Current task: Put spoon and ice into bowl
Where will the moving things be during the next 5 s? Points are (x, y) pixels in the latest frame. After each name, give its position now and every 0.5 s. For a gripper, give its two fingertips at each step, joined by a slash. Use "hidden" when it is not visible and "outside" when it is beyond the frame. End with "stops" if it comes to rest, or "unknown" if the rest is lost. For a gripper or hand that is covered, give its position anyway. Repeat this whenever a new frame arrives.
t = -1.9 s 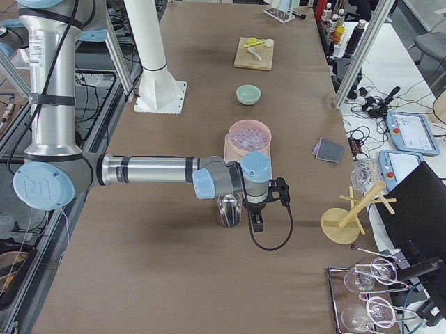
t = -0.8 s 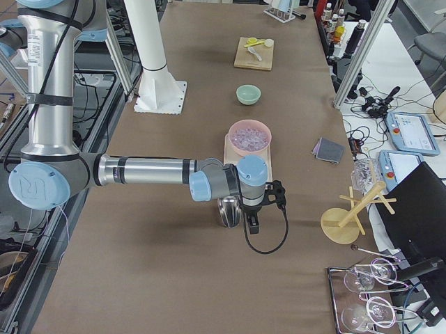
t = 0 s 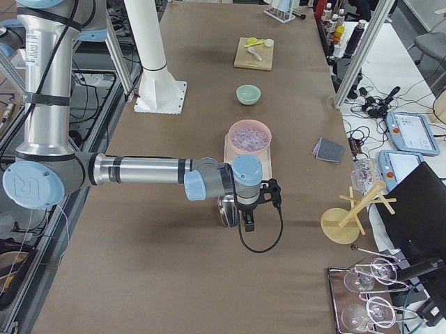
white spoon: (254, 53) (254, 53) (254, 53) (254, 53) (254, 53) (254, 53) (254, 53) (255, 54) (256, 55) (259, 66) (262, 77)
robot's left gripper: outside outside outside (258, 7)/(253, 11) (262, 25)/(254, 30) (261, 43)/(253, 47) (257, 51)/(250, 54) (254, 54)/(252, 55) (256, 56)/(254, 57) (258, 67)/(256, 68) (262, 81)/(260, 82)
robot's right gripper: (244, 203)/(248, 226) (244, 202)/(249, 225) (246, 199)/(252, 222) (247, 186)/(254, 208) (255, 168)/(264, 187) (256, 147)/(267, 164) (256, 134)/(265, 150) (256, 129)/(265, 145) (254, 127)/(263, 143) (249, 124)/(258, 138) (246, 122)/(255, 135)

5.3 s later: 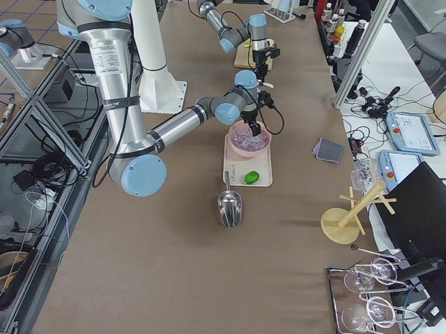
white spoon: (263, 83) (264, 88) hidden hidden hidden hidden hidden (253, 97) stops
clear ice cube: (261, 142) (261, 142) (261, 142) (261, 142) (262, 136) (262, 129) (257, 113) (248, 86) (249, 89) (248, 92) (246, 94)
robot's left gripper: (261, 84)/(260, 85) (262, 89)/(261, 90) (263, 89)/(260, 91) (266, 82)/(259, 86) (269, 65)/(263, 68) (274, 49)/(268, 51) (274, 25)/(268, 26) (267, 17)/(261, 18) (266, 14)/(260, 15) (266, 8)/(261, 9) outside/(258, 2)
robot's right gripper: (246, 123)/(255, 135) (248, 127)/(256, 138) (253, 130)/(260, 139) (253, 133)/(261, 142) (255, 136)/(258, 141) (257, 134)/(260, 137) (259, 104)/(261, 108) (246, 83)/(248, 86) (246, 85)/(247, 89) (254, 87)/(259, 101) (260, 119)/(266, 135)

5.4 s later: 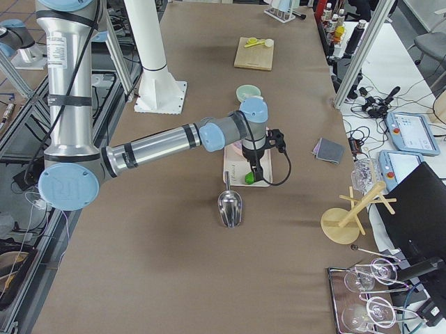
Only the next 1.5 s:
robot's right gripper: (250, 160)/(257, 179) (240, 189)/(245, 210) (236, 199)/(242, 221) (236, 199)/(242, 221)

